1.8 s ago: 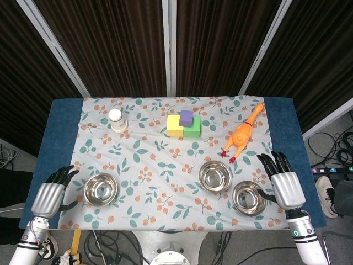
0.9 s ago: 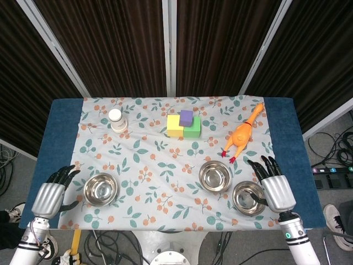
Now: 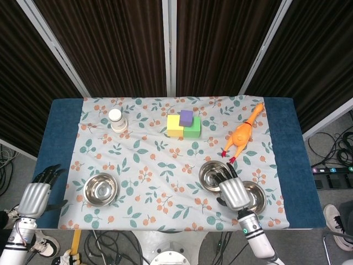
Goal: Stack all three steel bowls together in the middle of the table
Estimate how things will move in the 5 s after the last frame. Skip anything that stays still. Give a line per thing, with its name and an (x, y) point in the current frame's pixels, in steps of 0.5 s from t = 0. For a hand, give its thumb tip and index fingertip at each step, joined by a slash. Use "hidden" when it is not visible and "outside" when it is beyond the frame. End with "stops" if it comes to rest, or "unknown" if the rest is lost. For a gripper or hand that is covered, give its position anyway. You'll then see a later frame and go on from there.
steel bowl: (215, 176) (215, 176) (215, 176) (212, 175) (196, 175) (179, 181) stops
left robot hand: (68, 200)/(66, 169) (64, 200)/(62, 168) (64, 200)/(62, 168) (62, 199)/(61, 168) (61, 199)/(59, 167) (59, 199)/(57, 167) (59, 199)/(56, 167) (61, 198)/(58, 167) (66, 197)/(64, 167) (68, 198)/(67, 168) (68, 198)/(67, 168)
right robot hand: (217, 199)/(212, 175) (209, 194)/(205, 175) (210, 191)/(207, 177) (210, 192)/(206, 178) (194, 191)/(190, 179) (180, 198)/(174, 186) (179, 202)/(171, 185) (194, 197)/(184, 179) (244, 210)/(235, 188) (255, 219)/(248, 197) (253, 219)/(247, 198)

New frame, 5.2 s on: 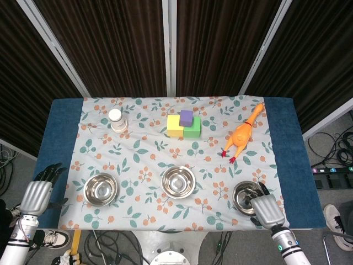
steel bowl: (249, 198) (249, 198) (251, 198) (245, 192) (195, 174) (177, 178) (178, 181) stops
left robot hand: (68, 198)/(67, 168) (69, 199)/(68, 169) (69, 199)/(68, 169) (68, 198)/(67, 167) (63, 195)/(60, 164) (59, 194)/(55, 163) (59, 194)/(56, 164) (62, 195)/(58, 164) (72, 198)/(74, 168) (91, 205)/(100, 177) (90, 211)/(99, 189)
right robot hand: (251, 218)/(246, 197) (248, 216)/(243, 198) (249, 215)/(244, 197) (244, 210)/(237, 190) (193, 192)/(185, 174) (177, 194)/(169, 177) (179, 195)/(172, 182) (188, 192)/(178, 174) (207, 183)/(198, 162) (230, 166)/(226, 145) (230, 168)/(226, 147)

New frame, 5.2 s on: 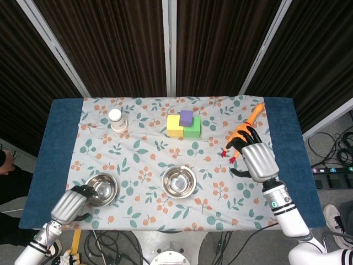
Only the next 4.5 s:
steel bowl: (100, 189) (98, 189) (100, 189) (101, 189) (112, 190) (114, 187) (136, 177) (171, 182) (178, 180) (179, 181)
left robot hand: (89, 214)/(98, 194) (90, 213)/(100, 195) (98, 209)/(105, 195) (102, 208)/(111, 195) (105, 206)/(115, 194) (106, 204)/(117, 191) (129, 192)/(137, 180) (162, 197)/(169, 182) (170, 196)/(179, 183) (170, 195)/(182, 181)
right robot hand: (231, 169)/(226, 147) (233, 169)/(229, 147) (237, 169)/(232, 146) (239, 169)/(234, 145) (239, 170)/(235, 144) (240, 169)/(236, 143) (244, 158)/(244, 130) (258, 155)/(261, 124) (261, 153)/(264, 122) (261, 153)/(264, 121)

